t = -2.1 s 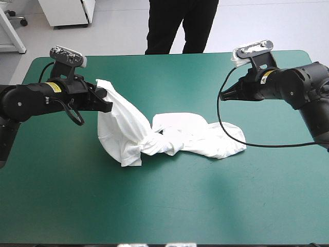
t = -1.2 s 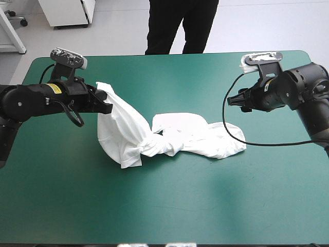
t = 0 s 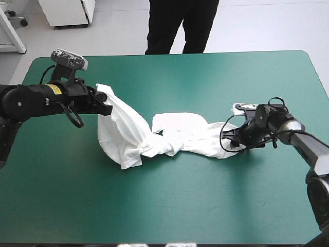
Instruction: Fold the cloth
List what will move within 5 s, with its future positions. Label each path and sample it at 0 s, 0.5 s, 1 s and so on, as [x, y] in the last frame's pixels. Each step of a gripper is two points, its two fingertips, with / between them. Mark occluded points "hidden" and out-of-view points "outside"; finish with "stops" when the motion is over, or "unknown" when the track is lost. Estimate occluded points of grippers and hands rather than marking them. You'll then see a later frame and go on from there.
white T-shirt: [159, 133] [159, 134] [161, 125] [162, 115] [162, 105] [165, 172] [167, 170] stops
left gripper: [105, 98]/[105, 95] [105, 98]/[105, 95] [105, 89]/[105, 86] [91, 78]/[91, 75] [74, 67]/[74, 64] [84, 129]/[84, 126] [101, 140]/[102, 137] [96, 141]/[99, 133] [91, 142]/[97, 128] [90, 150]/[98, 131] [107, 179]/[115, 160]
right gripper: [233, 146]/[235, 131] [232, 142]/[232, 139] [246, 99]/[246, 96] [263, 77]/[263, 73] [282, 60]/[282, 56] [273, 124]/[273, 120] [250, 135]/[250, 132] [255, 132]/[254, 122] [259, 128]/[257, 112] [267, 131]/[265, 109] [270, 134]/[268, 112]

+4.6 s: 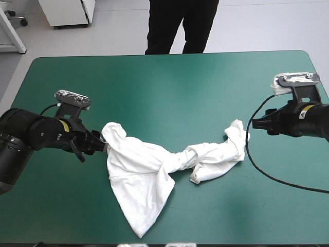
white T-shirt: [165, 169] [165, 169] [165, 169] [165, 169] [165, 168] [165, 168] [165, 168] [165, 168] [168, 160] [182, 127] [182, 126]
left gripper: [91, 152]/[99, 134] [110, 184]/[118, 165] [128, 215]/[137, 196] [135, 232]/[145, 214] [138, 227]/[142, 219] [139, 223]/[141, 220] [139, 222]/[141, 220] [140, 222]/[141, 220] [136, 201]/[138, 198] [118, 112]/[119, 109] [106, 94]/[107, 91]
right gripper: [270, 133]/[267, 111] [270, 134]/[268, 112] [270, 135]/[268, 113] [271, 135]/[269, 113] [271, 135]/[269, 113] [262, 137]/[259, 117] [247, 139]/[245, 121] [235, 136]/[236, 124] [237, 125]/[237, 122] [251, 82]/[251, 79] [257, 69]/[257, 65]

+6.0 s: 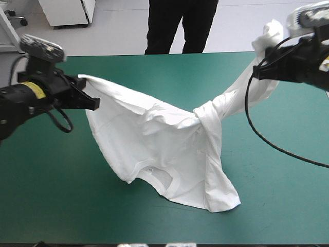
white T-shirt: [176, 134] [181, 147] [179, 150] stops
left gripper: [83, 84]/[84, 80] [109, 115]/[110, 113] [109, 117]/[110, 114] [108, 114]/[115, 100] [95, 107]/[99, 90] [102, 118]/[108, 102] [122, 131]/[108, 118] [123, 133]/[107, 121] [116, 130]/[114, 128] stops
right gripper: [267, 54]/[267, 50] [242, 89]/[242, 86] [232, 98]/[232, 94] [228, 98]/[228, 83] [245, 93]/[243, 74] [251, 99]/[249, 79] [250, 107]/[248, 87] [250, 108]/[247, 88] [236, 128]/[231, 109] [223, 188]/[217, 169] [223, 207]/[218, 190]

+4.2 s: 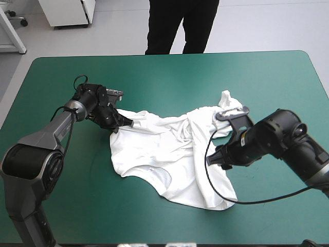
white T-shirt: [178, 150] [178, 150] [178, 150] [177, 150] [169, 130] [165, 95] [168, 85] [171, 91] [173, 119] [177, 139] [178, 143]
left gripper: [116, 130]/[114, 128] [116, 130]/[114, 128] [116, 130]/[114, 128] [116, 131]/[114, 129] [102, 105]/[101, 103] [76, 47]/[76, 43] outside outside [84, 20]/[84, 16] [120, 66]/[120, 61] [128, 83]/[132, 70]
right gripper: [224, 168]/[217, 149] [223, 202]/[217, 183] [223, 211]/[218, 194] [218, 200]/[217, 197] [229, 139]/[229, 135] [256, 64]/[256, 59] outside outside [258, 16]/[258, 13] [234, 63]/[234, 58] [223, 80]/[223, 65]

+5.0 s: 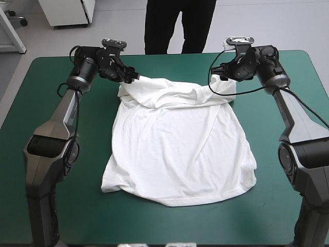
white T-shirt: [178, 143] [178, 143] [178, 143] [178, 143] [178, 142] [178, 141] [178, 141] [178, 141] [179, 139] [182, 96] [178, 93]
left gripper: [129, 82]/[132, 69] [120, 114]/[124, 99] [111, 146]/[117, 130] [102, 178]/[109, 160] [106, 182]/[110, 171] [109, 186]/[111, 181] [111, 187]/[112, 185] [111, 187]/[112, 185] [118, 175]/[119, 172] [115, 87]/[116, 84] outside
right gripper: [223, 79]/[222, 65] [236, 97]/[235, 80] [250, 115]/[248, 95] [264, 133]/[261, 111] [261, 144]/[258, 124] [257, 156]/[254, 137] [252, 165]/[251, 147] [244, 171]/[249, 156] [246, 166]/[247, 163] [252, 81]/[252, 78] outside

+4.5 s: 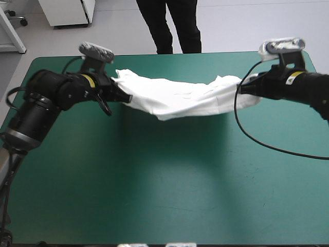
white T-shirt: [182, 96] [178, 93] [174, 90] [171, 87] [174, 83] [176, 79] [178, 91] [179, 115] [178, 130] [178, 133] [178, 133]
left gripper: [115, 87]/[116, 84] outside outside outside outside [114, 75]/[114, 72] [111, 107]/[111, 104] [105, 162]/[105, 158] [97, 196]/[103, 185] [96, 176]/[103, 159] [105, 139]/[106, 122]
right gripper: [252, 81]/[252, 78] outside outside outside outside [233, 82]/[232, 79] [238, 111]/[237, 108] [247, 159]/[246, 156] [248, 192]/[249, 180] [253, 172]/[252, 152] [259, 146]/[256, 125]

